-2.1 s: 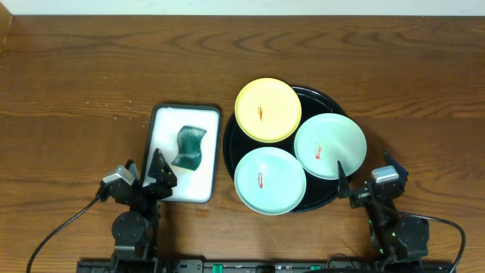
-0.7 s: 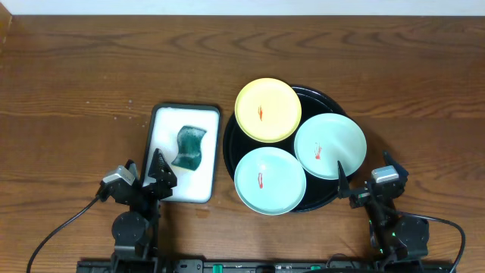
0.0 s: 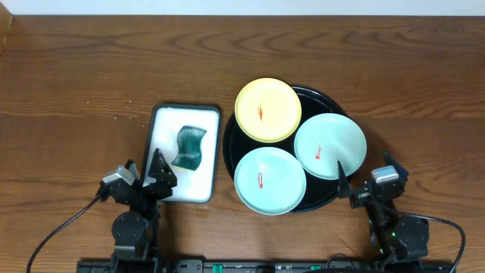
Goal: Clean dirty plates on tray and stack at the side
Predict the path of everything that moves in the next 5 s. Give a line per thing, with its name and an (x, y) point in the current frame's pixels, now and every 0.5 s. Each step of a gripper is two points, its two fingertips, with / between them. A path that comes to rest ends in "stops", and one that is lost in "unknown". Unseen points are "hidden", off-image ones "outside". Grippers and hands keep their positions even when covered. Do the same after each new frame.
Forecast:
green sponge: (189, 148) (189, 148) (189, 148) (189, 148) (189, 148) (189, 148) (189, 148) (190, 147) (190, 143) (189, 137) (195, 125)
robot's left gripper: (135, 161)/(161, 153) (135, 161)/(161, 153) (133, 160)/(159, 152) (129, 135)/(160, 130) (150, 123)/(180, 114) (163, 134)/(192, 125) (179, 145)/(203, 141) (193, 143)/(196, 143) (190, 133)/(193, 133) (190, 131)/(193, 131) (195, 114)/(198, 114)
robot's right gripper: (339, 162)/(380, 151) (339, 162)/(380, 151) (338, 161)/(380, 149) (341, 152)/(385, 133) (323, 124)/(359, 112) (307, 120)/(336, 113) (295, 125)/(323, 115) (298, 124)/(325, 116) (300, 123)/(327, 116) (298, 111)/(321, 109) (293, 106)/(304, 105)

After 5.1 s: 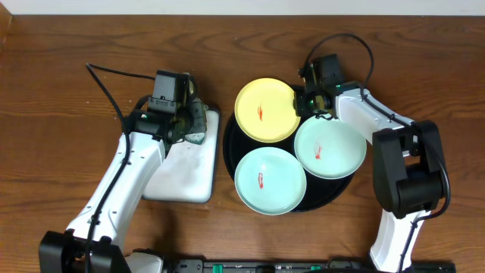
yellow plate: (268, 110) (271, 112) (277, 115) stops
mint green plate: (330, 146) (332, 148) (335, 153) (337, 156) stops
green sponge: (196, 124) (223, 113) (257, 114) (280, 116) (285, 120) (288, 124) (270, 117) (266, 115) (266, 116) (265, 116) (261, 114)
robot's left gripper: (197, 114)/(199, 113) (234, 96)/(236, 96) (268, 101)/(270, 101) (272, 114)/(274, 113) (261, 112)/(264, 112) (292, 120)/(294, 120) (267, 114)/(270, 113) (262, 109)/(264, 110) (268, 112)/(271, 111) (285, 122)/(288, 121) (255, 111)/(258, 111)
robot's right gripper: (296, 105)/(301, 105) (310, 113)/(310, 113) (311, 115)/(311, 115) (311, 116)/(311, 116) (309, 116)/(309, 116) (314, 116)/(314, 116) (312, 117)/(312, 117) stops

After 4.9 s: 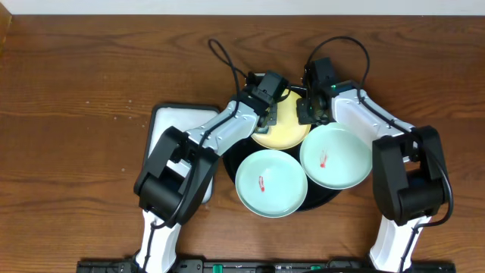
yellow plate: (279, 118) (277, 119) (278, 119) (286, 111) (292, 106) (290, 102) (289, 104) (289, 103) (287, 102) (289, 105) (296, 115)
green sponge: (264, 117) (249, 105) (180, 146) (175, 156) stops
robot's left gripper: (256, 112)/(259, 112) (236, 96)/(239, 96) (181, 139)/(184, 139) (166, 146)/(192, 140) stops
robot's right gripper: (309, 115)/(309, 115) (309, 116)/(309, 116) (309, 117)/(309, 117) (320, 97)/(320, 97) (320, 92)/(320, 92) (309, 92)/(309, 92) (307, 92)/(307, 92) (307, 91)/(307, 91) (307, 91)/(307, 91) (306, 90)/(306, 90) (314, 99)/(314, 99)

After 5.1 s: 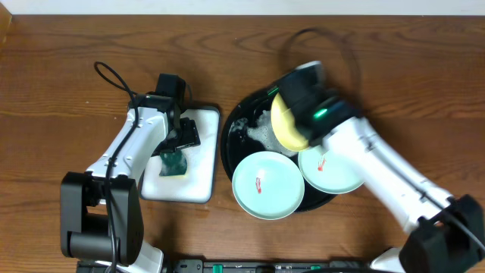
yellow plate: (297, 118) (369, 111) (411, 135) (415, 148) stops
mint green plate: (335, 160) (335, 160) (335, 160) (335, 160) (328, 146) (317, 123) (305, 119) (297, 124) stops
robot's left gripper: (166, 146)/(193, 140) (166, 146)/(193, 140) (166, 146)/(193, 140) (166, 146)/(193, 140) (166, 146)/(193, 140) (166, 146)/(193, 140) (166, 146)/(193, 140) (164, 146)/(192, 140) (175, 145)/(201, 138) (166, 140)/(191, 134) (172, 150)/(177, 149)
robot's right gripper: (325, 101)/(325, 101) (408, 113)/(408, 113) (442, 168)/(445, 173) (407, 133)/(421, 145) (362, 159)/(373, 164) (362, 132)/(362, 132) (326, 127)/(329, 127) (330, 110)/(340, 110) (324, 122)/(331, 121) (326, 121)/(326, 121) (326, 121)/(326, 121)

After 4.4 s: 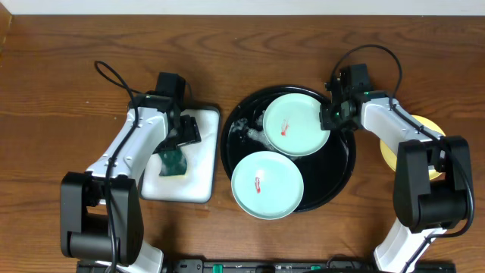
green sponge: (175, 156) (177, 156) (178, 156) (179, 156) (179, 150) (184, 137) (203, 126) (247, 107) (298, 120) (288, 122) (298, 127)
robot's left gripper: (167, 143)/(194, 136) (170, 150)/(180, 148) (171, 157)/(192, 152) (168, 150)/(190, 144) (180, 150)/(182, 150) (189, 125)/(191, 124) (198, 128)/(200, 127) (252, 95)/(254, 95) (301, 121)/(303, 121) (277, 116)/(279, 116) (297, 121)/(299, 121)

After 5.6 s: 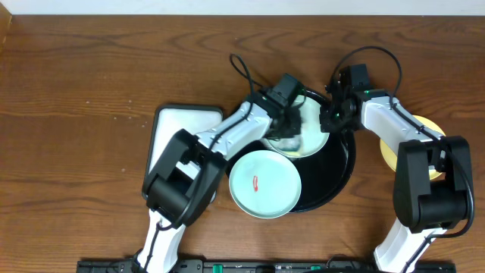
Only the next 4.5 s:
mint green plate: (296, 126) (296, 126) (296, 127) (296, 127) (295, 126) (299, 124) (303, 122) (305, 118) (301, 110) (300, 111)
green sponge: (289, 133) (285, 121) (298, 125) (287, 123) (259, 117) (231, 130) (203, 142) (180, 152) stops
robot's left gripper: (289, 131)/(291, 131) (278, 118)/(280, 118) (307, 120)/(309, 119) (292, 134)/(294, 134) (260, 103)/(262, 102) (207, 119)/(209, 119) (171, 145)/(184, 140) (169, 147)/(192, 137) stops
robot's right gripper: (326, 125)/(326, 125) (325, 125)/(325, 125) (326, 126)/(326, 126) (326, 126)/(326, 126) (325, 125)/(325, 125) (325, 125)/(325, 125) (332, 120)/(332, 120) (337, 108)/(337, 108) (334, 96)/(334, 96) (319, 98)/(319, 98)

